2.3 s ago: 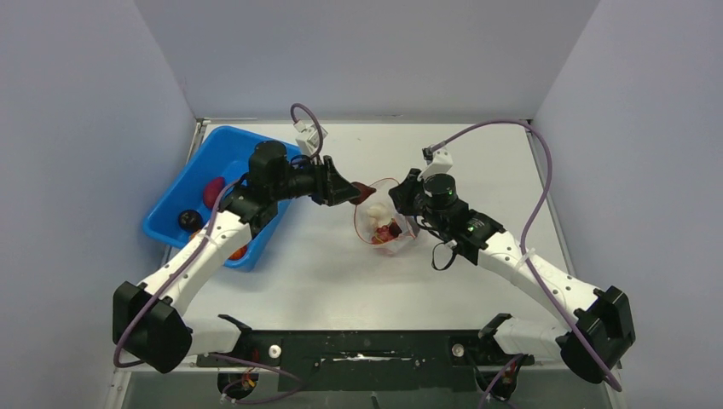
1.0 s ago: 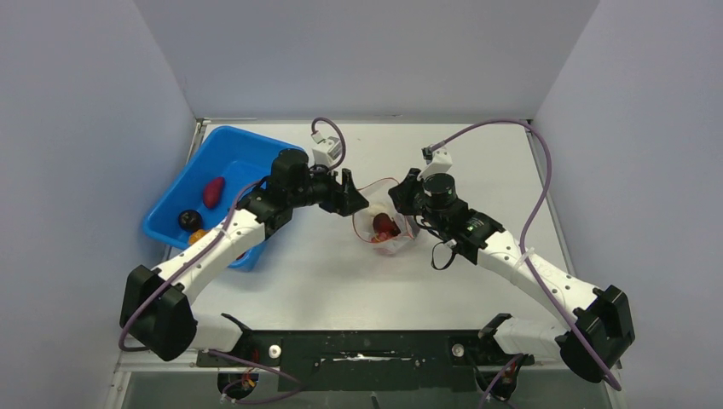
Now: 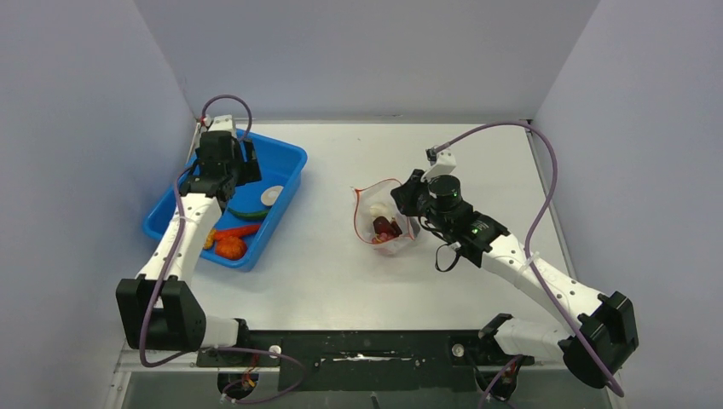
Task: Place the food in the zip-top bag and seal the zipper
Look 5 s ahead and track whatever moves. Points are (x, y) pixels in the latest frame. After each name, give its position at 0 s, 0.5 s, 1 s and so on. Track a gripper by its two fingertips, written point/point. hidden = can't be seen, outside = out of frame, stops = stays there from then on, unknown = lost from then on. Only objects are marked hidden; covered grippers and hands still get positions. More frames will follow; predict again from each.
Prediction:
magenta sweet potato: hidden hidden hidden hidden hidden hidden hidden (266, 168) (299, 170) (334, 185) (353, 196)
robot's left gripper: (224, 174)/(252, 170) (198, 186)/(228, 183) (198, 201)/(224, 201) (198, 195)/(224, 197) (208, 192)/(225, 193) (222, 187)/(237, 188) (238, 175)/(253, 173) (257, 175)/(270, 172) (292, 174)/(302, 174) (334, 190)/(342, 191) (353, 208)/(361, 208)

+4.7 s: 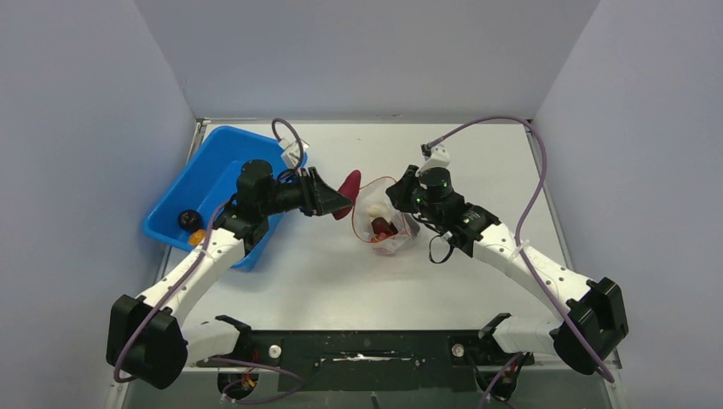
clear zip-top bag with red zipper: (384, 216) (384, 216) (384, 216) (385, 215) (389, 216) (394, 218) (396, 217) stops
brownish-red toy fruit: (380, 225) (380, 225) (379, 226) (379, 226) (381, 226) (387, 228) (390, 228) stops
magenta sweet potato: (347, 194) (358, 198) (371, 213) (382, 223) (389, 223) (396, 227) (399, 226) stops
cream round mushroom: hidden hidden hidden (271, 195) hidden (271, 195) hidden hidden (269, 186) (260, 180) (261, 180)
small orange pumpkin: hidden hidden hidden hidden (230, 247) (230, 247) (231, 247) (236, 243) (242, 237) stops
robot's left gripper: (344, 200)/(351, 201) (355, 205)/(363, 205) (364, 213)/(375, 212) (361, 210)/(375, 210) (338, 191)/(357, 194) (259, 185)/(282, 179) (268, 195)/(286, 192) (281, 193)/(288, 191) (280, 176)/(284, 174) (253, 170)/(267, 161) (240, 164)/(258, 156)
robot's right gripper: (388, 190)/(390, 191) (388, 190)/(390, 190) (388, 190)/(389, 190) (388, 190)/(389, 190) (397, 189)/(399, 189) (404, 193)/(406, 193) (407, 191)/(409, 191) stops

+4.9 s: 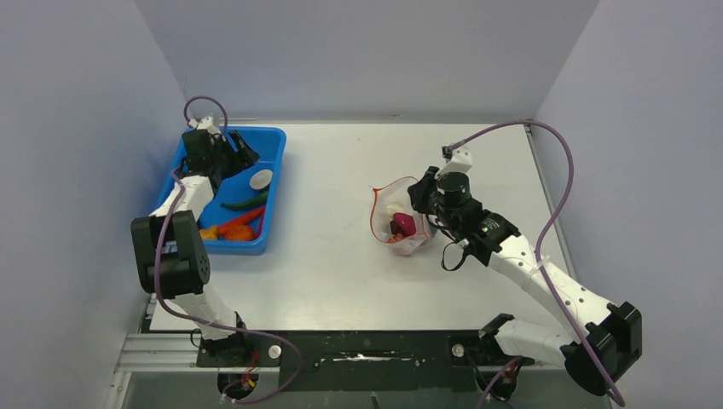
cream round mushroom: (261, 180) (261, 180) (261, 180) (260, 180) (258, 178) (262, 169) (289, 168) (345, 186) (376, 206) (382, 219) (385, 225)
robot's left gripper: (239, 165)/(257, 156) (248, 178)/(265, 170) (252, 182)/(268, 174) (254, 184)/(268, 178) (251, 183)/(257, 180) (247, 167)/(253, 163) (279, 160)/(285, 158) (342, 183)/(347, 184) (371, 201)/(376, 202) (369, 200)/(381, 203) (346, 190)/(363, 194)

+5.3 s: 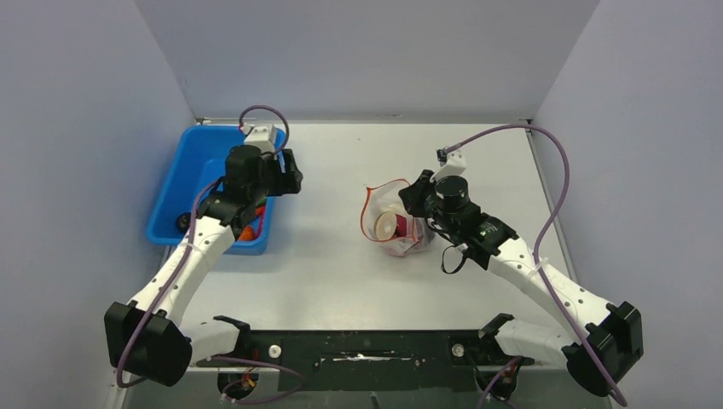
blue plastic bin: (218, 190) (218, 190) (222, 190) (236, 187) (253, 183) (259, 183) stops
clear zip-top bag with red zipper: (396, 217) (396, 217) (396, 217) (398, 217) (401, 217) (407, 218) stops
magenta sweet potato: (399, 226) (400, 226) (400, 226) (402, 226) (405, 226) (411, 227) stops
cream round mushroom: (385, 226) (386, 226) (386, 226) (388, 226) (391, 227) (398, 229) stops
black round fruit: (188, 224) (188, 224) (192, 224) (202, 212) (214, 195) hidden hidden hidden hidden hidden hidden
robot's left gripper: (277, 176)/(302, 176) (259, 200)/(280, 197) (273, 202)/(283, 203) (279, 209)/(285, 212) (273, 218)/(278, 223) (270, 221)/(274, 227) (251, 188)/(275, 198) (214, 186)/(240, 179) (208, 187)/(233, 177) stops
robot's right gripper: (400, 193)/(402, 193) (401, 193)/(403, 193) (401, 193)/(403, 193) (402, 192)/(404, 192) (410, 189)/(412, 189) (416, 188)/(418, 188) stops

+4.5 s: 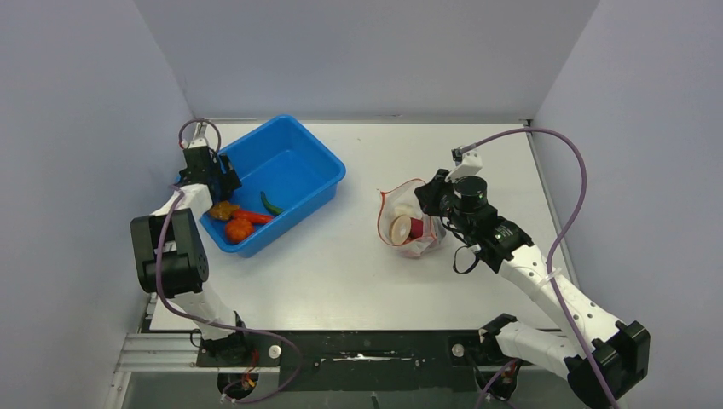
clear zip-top bag with red zipper: (410, 218) (411, 218) (411, 218) (411, 219) (410, 219) (408, 219) (406, 220) (400, 221) (395, 225) stops
magenta sweet potato: (415, 228) (416, 228) (416, 228) (416, 230) (415, 230) (413, 231) (410, 231) (403, 231) stops
cream round mushroom: (401, 229) (402, 229) (402, 229) (402, 231) (401, 232) (399, 232) (396, 233) (390, 234) (386, 240) stops
black round fruit: hidden hidden hidden (249, 173) (264, 168) (296, 166) (343, 187) (376, 202) (382, 209) (383, 213) (394, 222)
robot's left gripper: (209, 192)/(233, 182) (210, 191)/(234, 181) (214, 190)/(231, 183) (227, 182)/(245, 176) (257, 168)/(276, 165) (286, 162)/(302, 162) (336, 180)/(349, 185) (370, 196)/(380, 204) (376, 205)/(387, 214) stops
robot's right gripper: (417, 190)/(419, 190) (419, 191)/(421, 191) (419, 191)/(421, 191) (419, 190)/(421, 191) (417, 193)/(419, 194) (413, 192)/(415, 192) (408, 193)/(410, 193) (401, 193)/(403, 193) stops

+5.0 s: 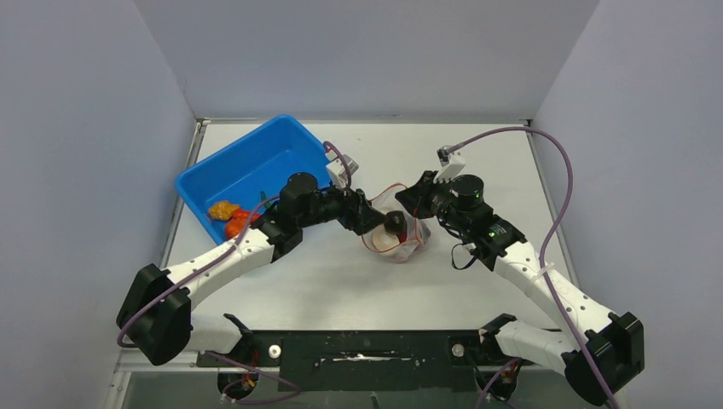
clear zip-top bag with red zipper: (395, 224) (395, 227) (396, 235) (396, 243) (396, 248) (396, 243) (392, 248) (390, 249) (388, 248) stops
magenta sweet potato: (399, 234) (402, 235) (403, 241) (403, 246) (404, 250) (406, 248) (399, 256) (397, 256) (395, 256) (389, 254) hidden
cream round mushroom: (386, 240) (387, 242) (392, 251) (397, 261) (399, 267) (401, 263) (395, 271) stops
black round fruit: (394, 223) (392, 216) (389, 224) (387, 233) (384, 240) (389, 235) (379, 243) (377, 245) (376, 245) (373, 243) hidden
robot's left gripper: (372, 203)/(387, 217) (354, 197)/(365, 222) (353, 228)/(357, 250) (355, 232)/(359, 256) (357, 234)/(361, 256) (352, 230)/(356, 256) (360, 237)/(362, 259) (364, 238)/(365, 256) (365, 248)/(365, 251) stops
robot's right gripper: (397, 195)/(399, 195) (398, 201)/(400, 200) (396, 214)/(398, 213) (393, 218)/(395, 216) (394, 217)/(395, 216) (399, 213)/(400, 211) (392, 217)/(394, 216) (388, 218)/(389, 217) (387, 219)/(394, 212) (380, 236)/(390, 215) (352, 261)/(354, 241)

